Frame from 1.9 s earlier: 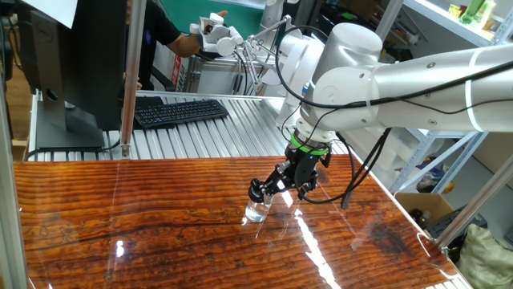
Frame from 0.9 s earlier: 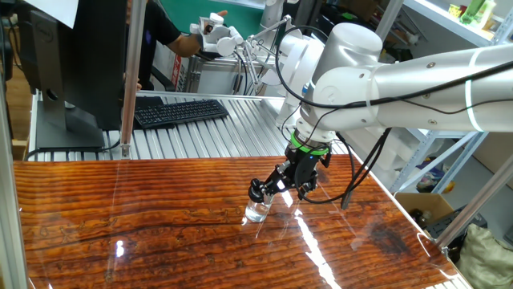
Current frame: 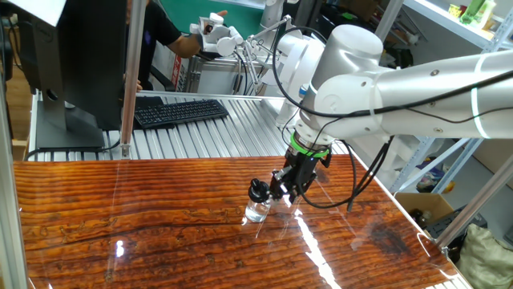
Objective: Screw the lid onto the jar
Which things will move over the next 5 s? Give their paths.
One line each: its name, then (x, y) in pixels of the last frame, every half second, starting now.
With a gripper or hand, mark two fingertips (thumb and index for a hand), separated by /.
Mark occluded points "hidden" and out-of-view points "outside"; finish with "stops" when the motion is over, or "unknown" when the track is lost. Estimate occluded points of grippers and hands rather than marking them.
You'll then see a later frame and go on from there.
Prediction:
hand on the right: (226, 12)/(209, 29) (226, 12)/(209, 29) (226, 12)/(209, 29) (226, 11)/(208, 28) (224, 9)/(208, 26) (222, 6)/(204, 24) (220, 5)/(200, 22) (218, 3)/(198, 21) (216, 1)/(197, 20) (214, 1)/(196, 20) (211, 1)/(195, 19)
gripper: (270, 206)/(291, 202) (278, 206)/(282, 205) (280, 206)/(280, 206) (280, 205)/(280, 205) (277, 197)/(277, 197) (271, 193)/(271, 193) (264, 187)/(264, 187) (259, 182)/(259, 182) (257, 177)/(257, 177) (255, 175)/(255, 175) (253, 174)/(253, 174)

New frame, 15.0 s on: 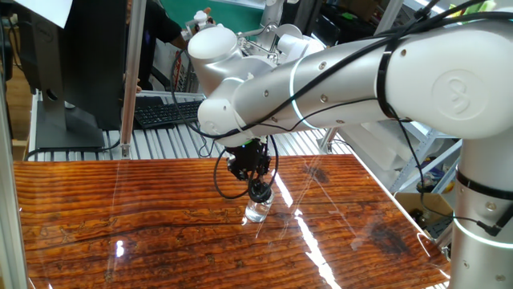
hand on the right: (209, 8)/(196, 27) (209, 8)/(196, 27) (210, 8)/(197, 27) (210, 8)/(197, 27) (211, 8)/(197, 26) (211, 8)/(198, 26) (213, 8)/(198, 25) (214, 7)/(199, 24) (216, 7)/(200, 23) stops
gripper: (251, 184)/(259, 182) (251, 184)/(259, 182) (252, 184)/(260, 182) (252, 182)/(260, 180) (253, 182)/(261, 180) (252, 182)/(260, 180) (254, 180)/(262, 179) (254, 179)/(262, 178) (256, 177)/(264, 176) (260, 176)/(268, 176) (261, 176)/(269, 176)

